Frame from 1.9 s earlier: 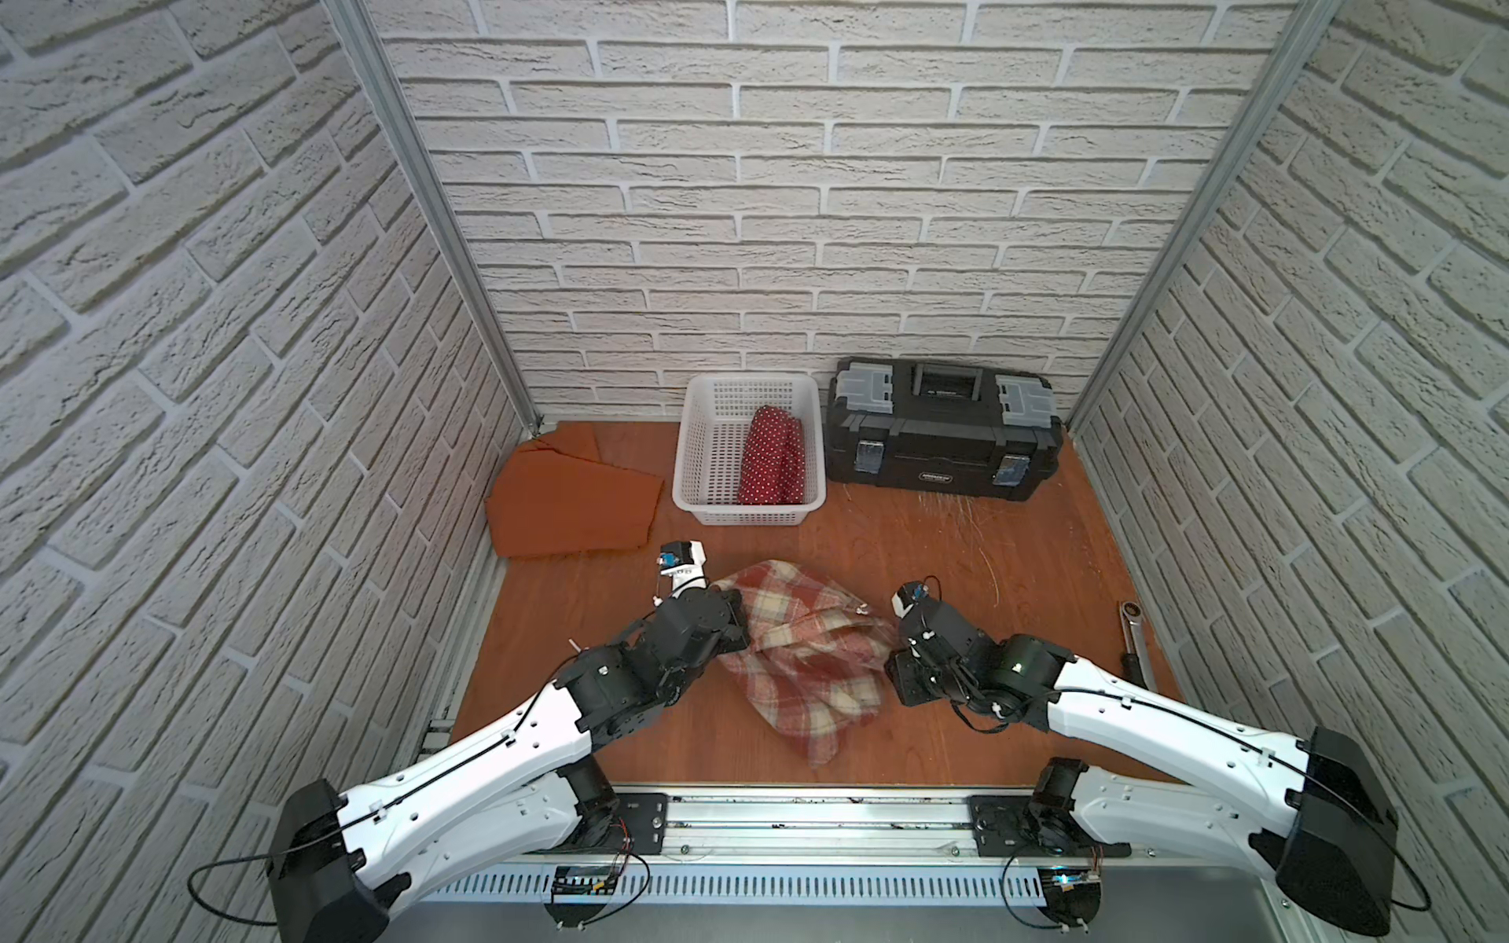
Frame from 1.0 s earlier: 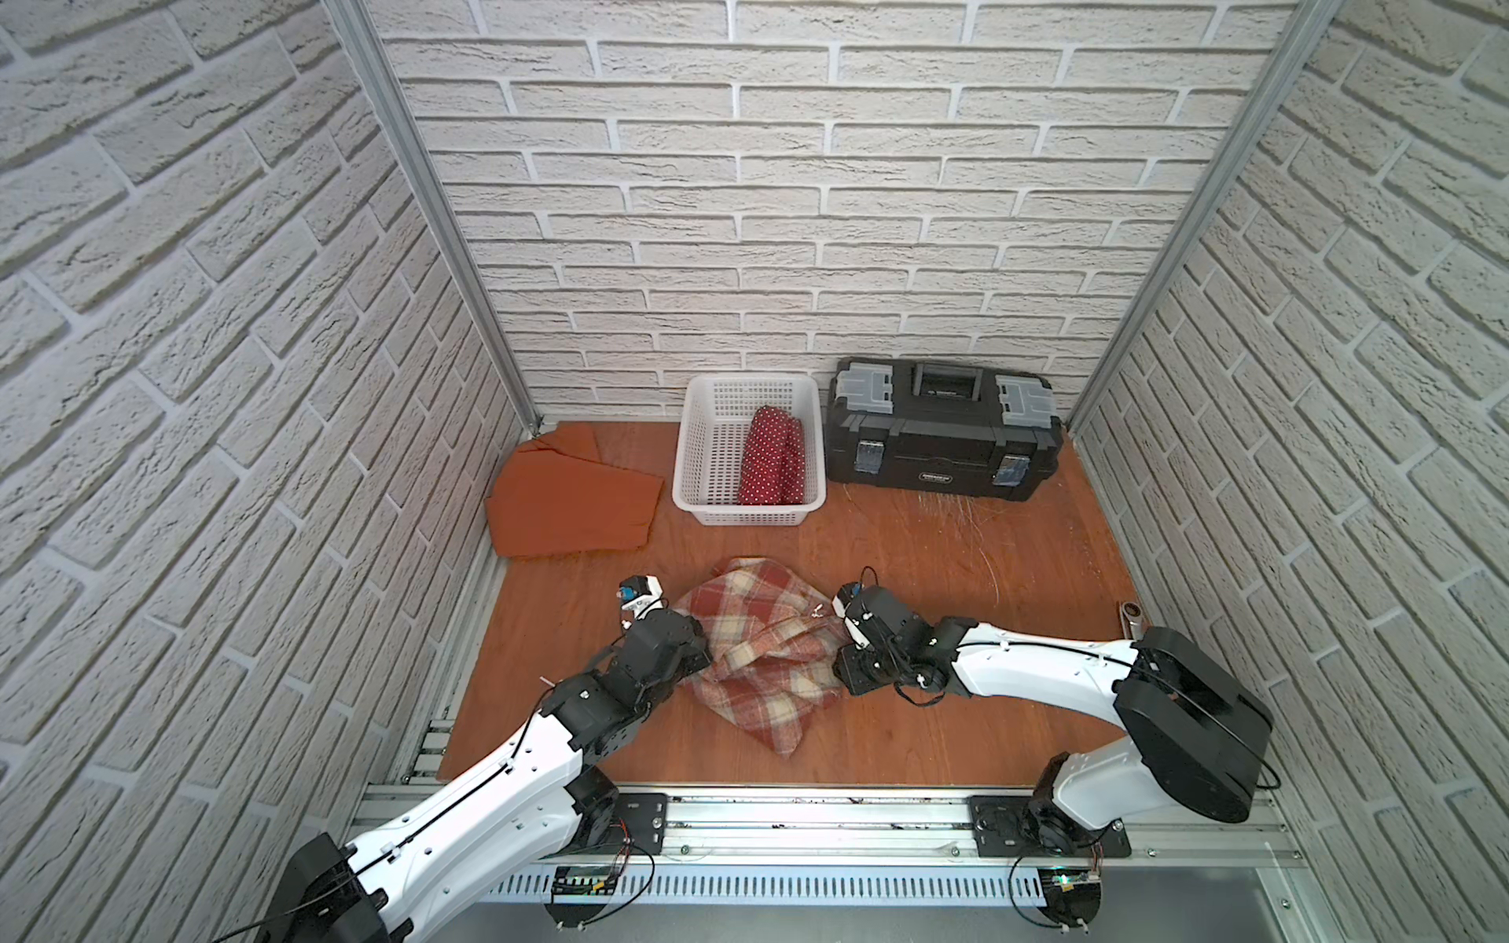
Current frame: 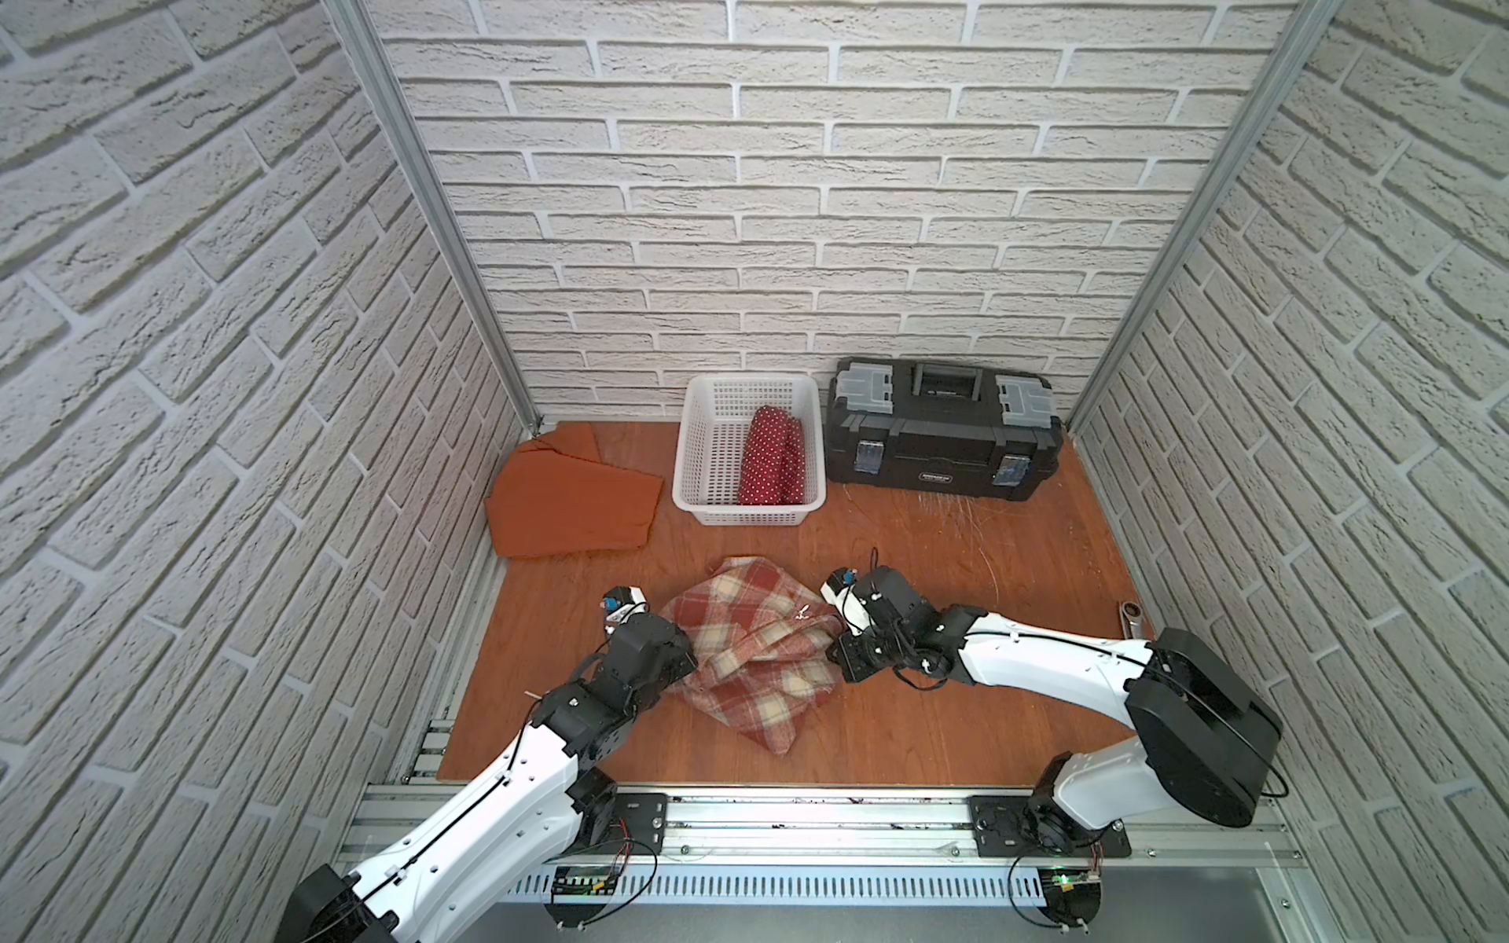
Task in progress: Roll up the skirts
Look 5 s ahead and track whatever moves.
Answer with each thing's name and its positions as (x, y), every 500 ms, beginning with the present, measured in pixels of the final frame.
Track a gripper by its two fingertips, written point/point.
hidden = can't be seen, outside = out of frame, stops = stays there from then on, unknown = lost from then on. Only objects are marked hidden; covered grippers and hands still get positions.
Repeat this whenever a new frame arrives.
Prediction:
red plaid skirt: (752, 648) (790, 604) (822, 567) (821, 591) (799, 651) (799, 653) (797, 659) (795, 665) stops
robot's left gripper: (681, 637)/(683, 636) (704, 582)/(706, 581) (776, 455)/(777, 454) (712, 627)/(723, 622) (697, 665)/(717, 650) (658, 653)/(712, 630) (622, 633)/(684, 610) (666, 599)/(720, 582) (714, 606)/(726, 602) (718, 602)/(719, 602) (728, 606)/(730, 606)
robot's right gripper: (827, 656)/(829, 655) (890, 585)/(893, 584) (991, 474)/(994, 474) (912, 725)/(926, 716) (873, 685)/(905, 671) (856, 650)/(858, 649) (900, 672)/(901, 672) (923, 630)/(957, 636) (908, 615)/(909, 615) (800, 626)/(802, 625) (926, 630)/(945, 629)

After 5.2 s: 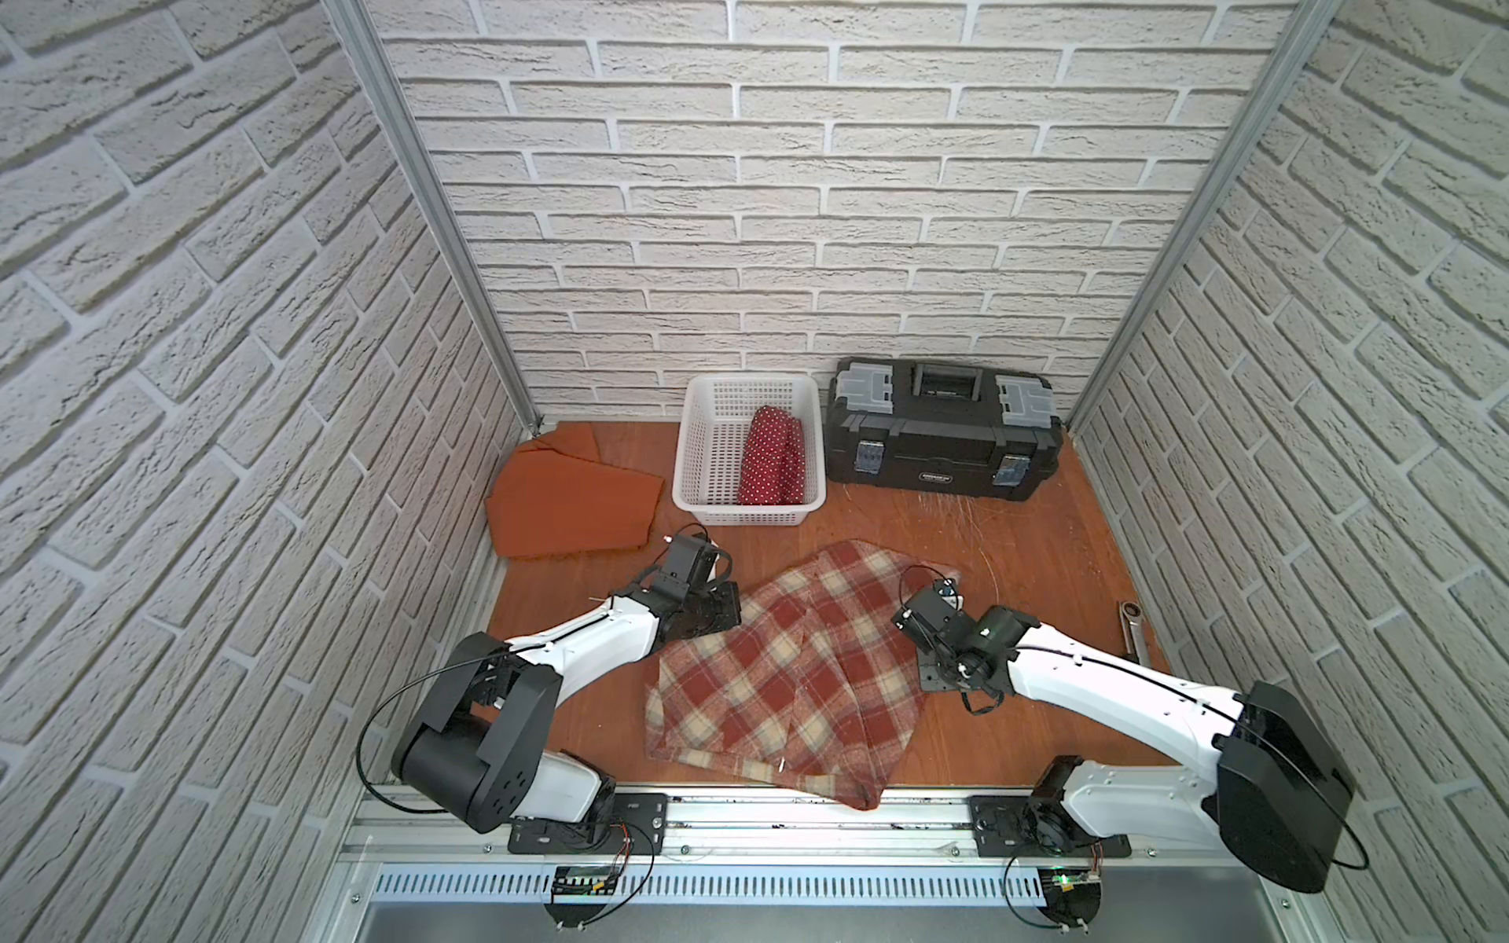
red plaid skirt: (799, 674) (788, 670) (809, 673) (831, 677) (845, 677) (846, 671) (845, 671) (844, 672) (844, 672) (844, 665) (842, 638)
robot's left gripper: (735, 610)/(736, 609) (713, 592)/(714, 592) (675, 603)/(725, 583) (676, 598)/(725, 575) (748, 635)/(748, 635) (726, 649)/(727, 648) (757, 593)/(759, 592) (727, 600)/(728, 599) (749, 652)/(751, 652) (742, 661)/(744, 660) (740, 662)/(741, 662)
robot's right gripper: (929, 666)/(960, 665) (888, 598)/(889, 598) (884, 609)/(885, 609) (949, 653)/(950, 654) (876, 561)/(877, 562) (911, 625)/(912, 626) (904, 680)/(905, 680) (886, 681)/(897, 682) (838, 589)/(857, 589) (845, 581)/(845, 581) (887, 547)/(887, 547)

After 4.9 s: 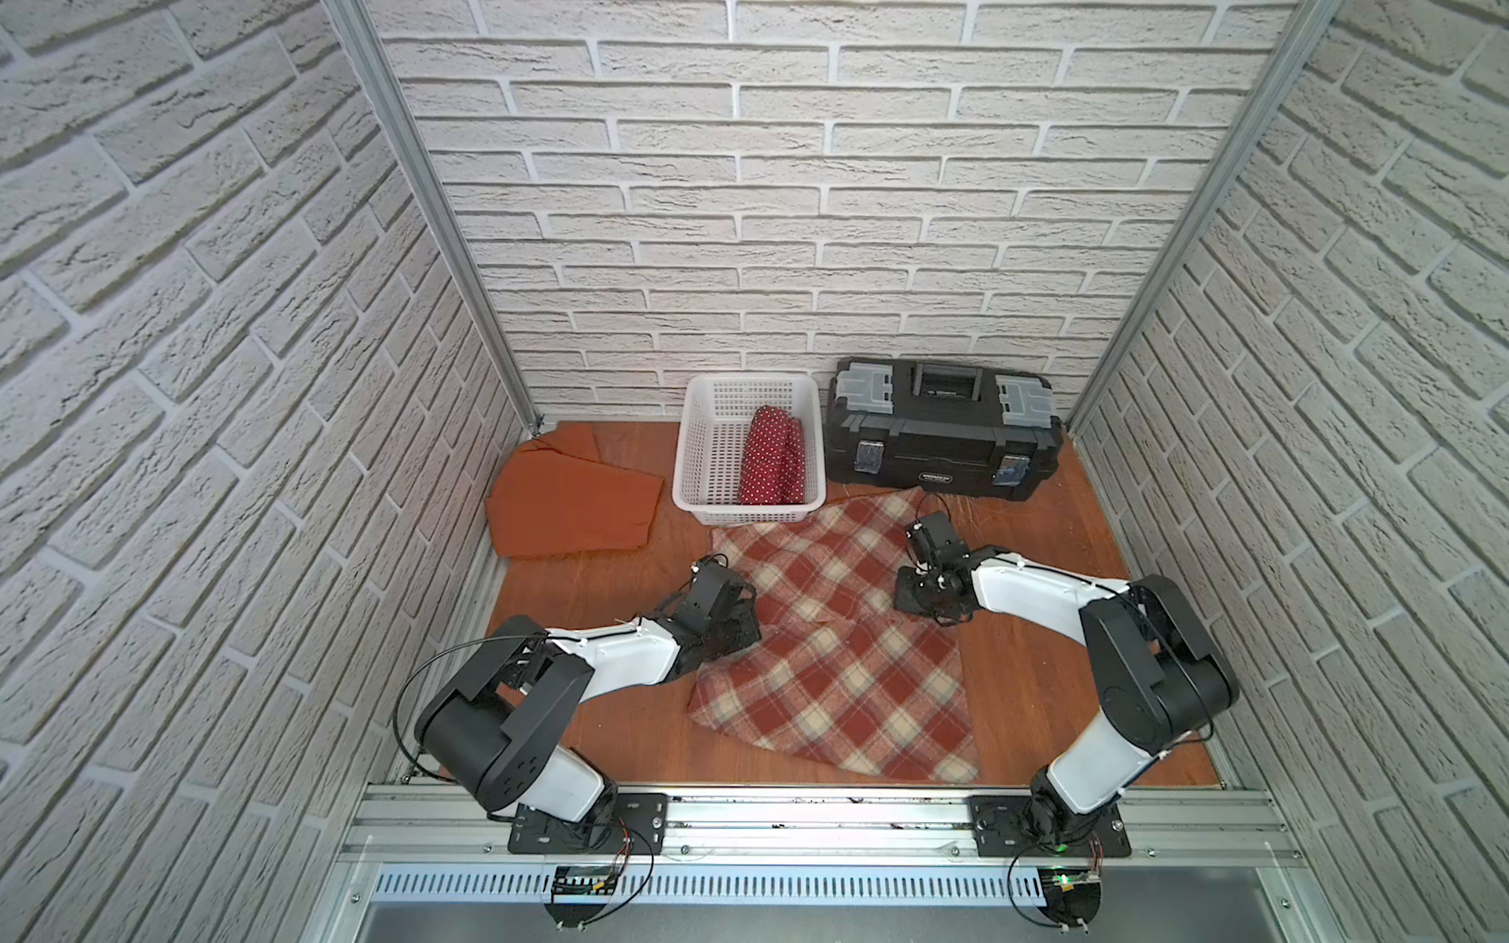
robot's left gripper: (741, 662)/(742, 661) (746, 658)/(748, 657) (753, 645)/(754, 645) (717, 631)/(748, 624) (761, 650)/(762, 650) (750, 621)/(751, 620) (742, 646)/(744, 645) (758, 657)/(759, 657) (709, 688)/(710, 687) (692, 706)/(712, 696) (711, 736)/(740, 722)
robot's right gripper: (877, 556)/(878, 556) (942, 524)/(942, 524) (965, 505)/(966, 505) (945, 496)/(965, 499) (917, 624)/(918, 624) (908, 592)/(908, 592) (918, 588)/(919, 588) (903, 610)/(903, 610) (892, 671)/(893, 671) (915, 671)/(916, 672) (908, 665)/(908, 665)

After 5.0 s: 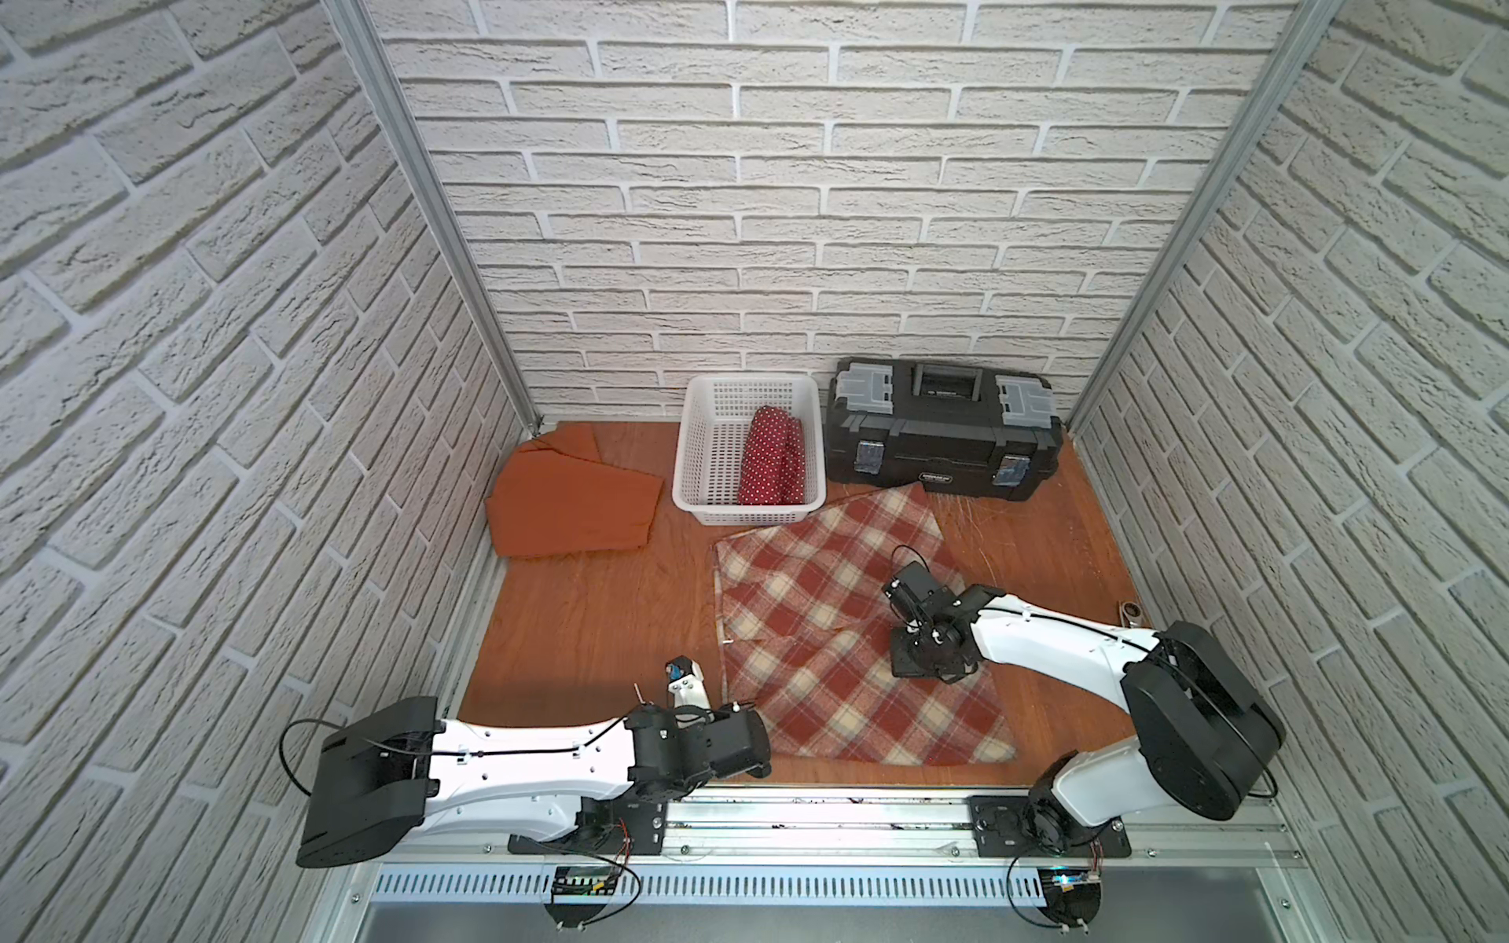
red plaid skirt: (856, 637) (846, 631) (842, 629) (842, 629) (843, 629) (846, 629) (844, 601) (844, 582) (842, 568) stops
robot's left gripper: (711, 736)/(740, 722) (718, 705)/(720, 704) (709, 686)/(712, 684) (710, 684)/(713, 682) (711, 693)/(714, 691) (718, 697)/(721, 696) (727, 615)/(730, 613) (728, 563)/(731, 562) (724, 538)/(726, 536) (702, 533)/(734, 513) (683, 567)/(695, 560)
robot's right gripper: (908, 665)/(908, 665) (915, 664)/(921, 664) (964, 730)/(988, 735) (963, 766)/(986, 773) (964, 768)/(965, 768) (979, 747)/(980, 747) (953, 629)/(954, 629) (936, 538)/(937, 539) (928, 504)/(929, 504) (931, 505)/(940, 508) (836, 566)/(836, 566)

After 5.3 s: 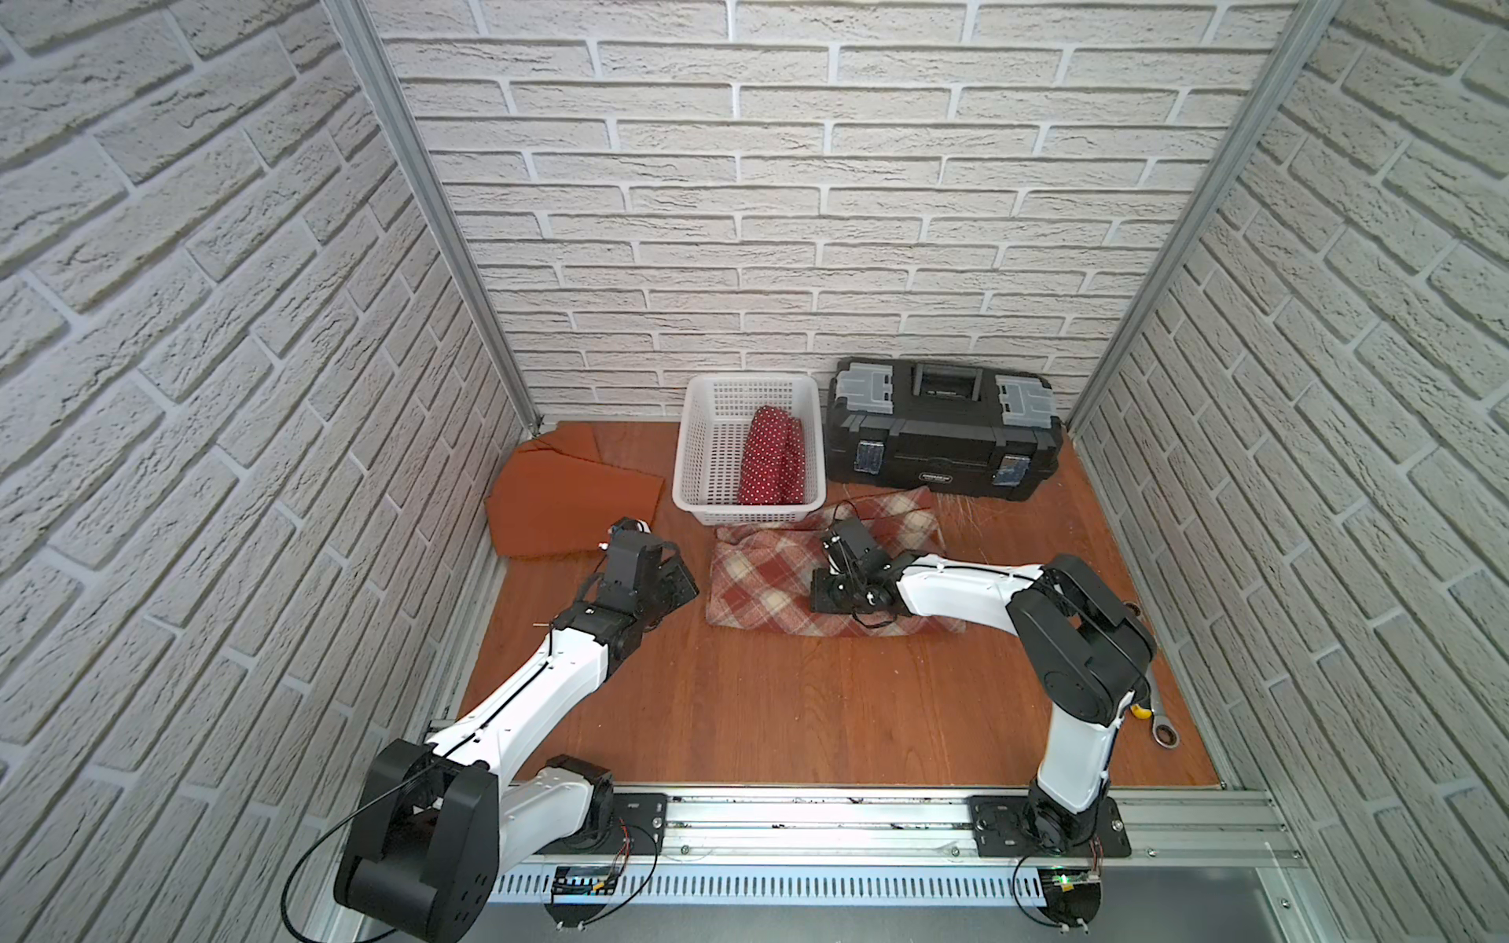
red plaid skirt: (837, 568) (874, 621) (901, 644) (903, 644) (903, 642) (906, 640) (910, 637) (905, 631) (894, 624) (882, 616) (875, 614)
robot's left gripper: (683, 575)/(685, 573) (715, 613)/(736, 604) (744, 645)/(789, 646) (758, 661)/(784, 669) (774, 663)/(775, 664) (766, 650)/(789, 656) (774, 674)/(789, 683) (791, 663)/(795, 666) (761, 656)/(765, 657) (751, 633)/(755, 634) (777, 637)/(781, 639)
robot's right gripper: (819, 599)/(820, 599) (884, 668)/(891, 669) (928, 561)/(958, 566) (933, 555)/(951, 559) (949, 552)/(949, 552) (953, 540)/(953, 540) (947, 542)/(948, 542) (954, 544)/(954, 545) (936, 519)/(937, 519) (922, 517)/(922, 517) (943, 506)/(944, 507)

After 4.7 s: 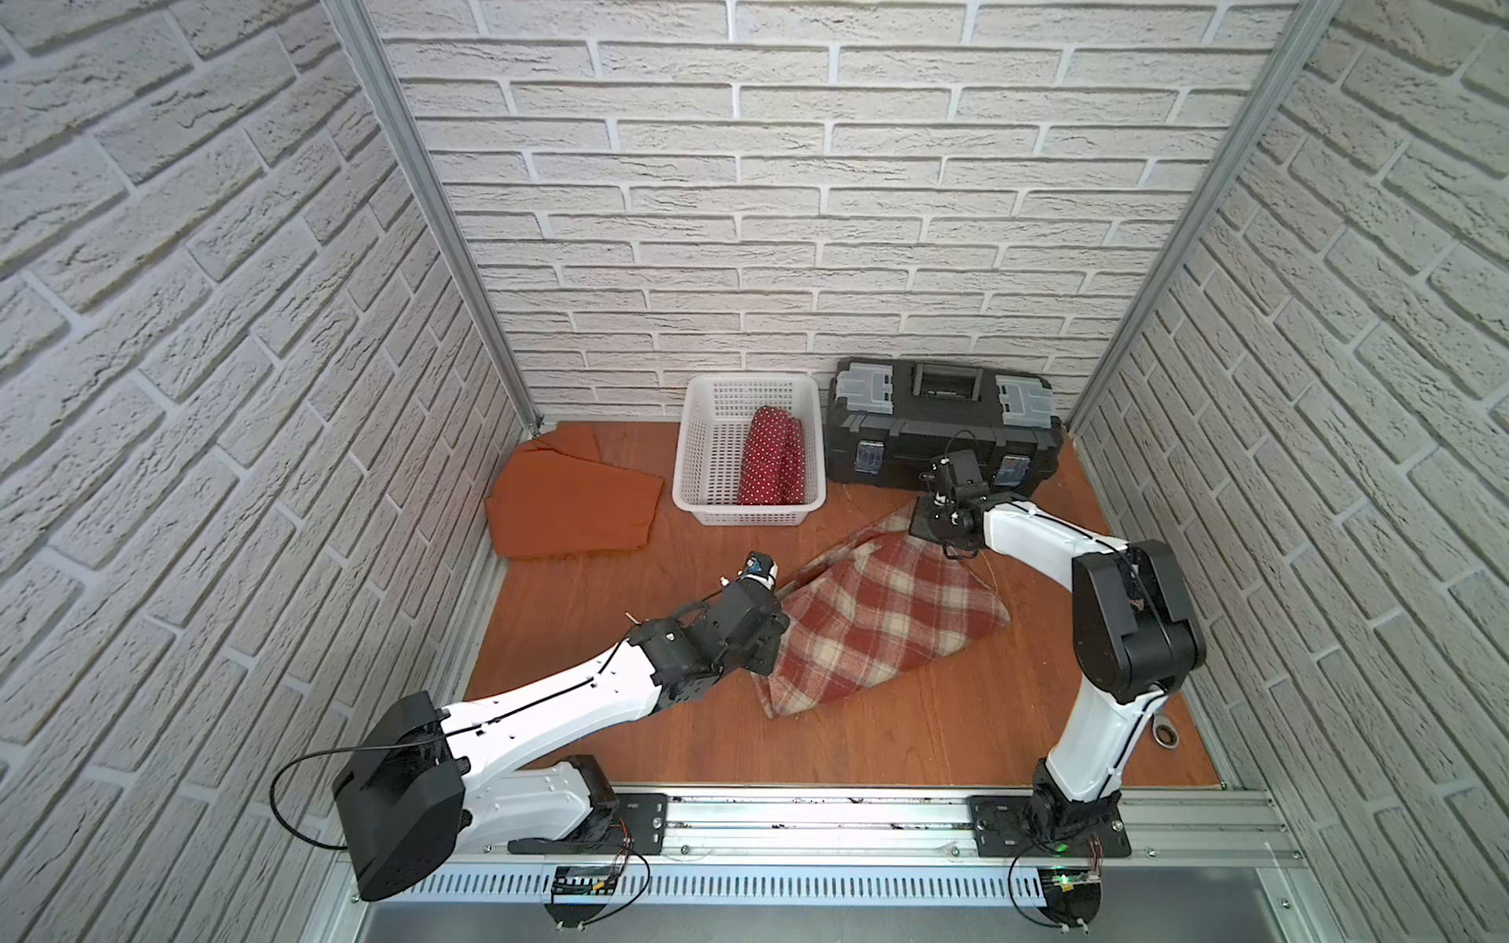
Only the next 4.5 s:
red plaid skirt: (877, 613) (873, 614) (870, 615) (867, 615) (868, 616) (879, 620) (890, 621) (901, 622) stops
robot's left gripper: (764, 625)/(768, 626) (770, 626)/(774, 628) (712, 614)/(759, 621) (782, 595)/(783, 595) (752, 598)/(753, 598) (781, 635)/(783, 635) (745, 653)/(781, 654) (788, 674)/(822, 676) (823, 683)/(828, 683) (814, 653)/(819, 651)
robot's right gripper: (926, 524)/(927, 524) (943, 498)/(944, 498) (903, 514)/(920, 521) (874, 541)/(875, 542) (877, 578)/(877, 578) (896, 579)/(899, 580) (894, 580)/(905, 581) (905, 603)/(918, 604) (912, 615)/(928, 615) (870, 704)/(908, 675)

